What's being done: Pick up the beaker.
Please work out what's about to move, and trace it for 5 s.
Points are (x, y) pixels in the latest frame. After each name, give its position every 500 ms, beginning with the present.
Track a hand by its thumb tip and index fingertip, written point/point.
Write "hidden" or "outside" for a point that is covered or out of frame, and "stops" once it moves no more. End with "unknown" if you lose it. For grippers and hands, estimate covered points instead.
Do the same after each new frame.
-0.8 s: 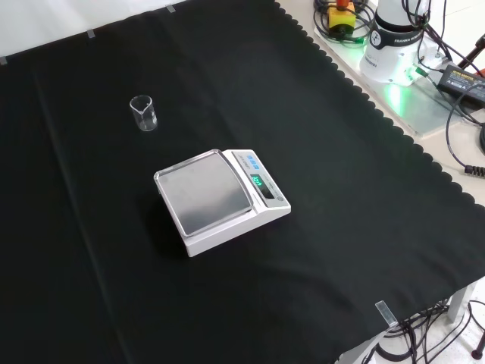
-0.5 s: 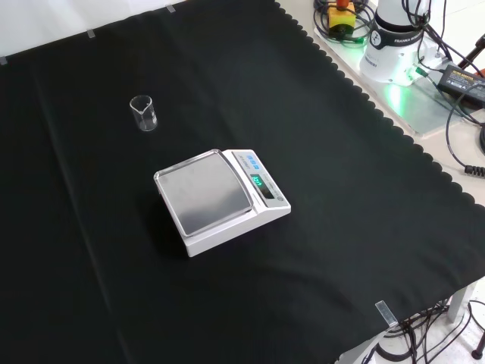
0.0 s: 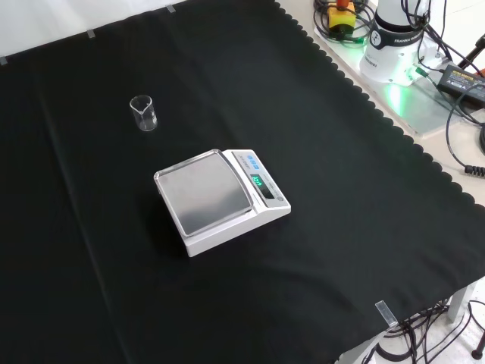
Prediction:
white and black robot hand: outside outside outside outside (164, 59)/(107, 42) (154, 78)/(101, 60) (152, 96)/(104, 78) (151, 114)/(107, 95) (158, 124)/(116, 110) (169, 126)/(128, 118) (168, 127)/(130, 122)

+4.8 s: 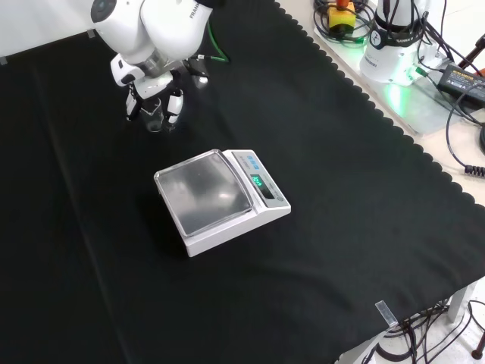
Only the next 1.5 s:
small clear glass beaker: (152, 115) (153, 111) (154, 107) (155, 105)
white and black robot hand: (169, 129)/(130, 123) (166, 124)/(131, 120) (163, 120)/(132, 117) (161, 116)/(133, 115)

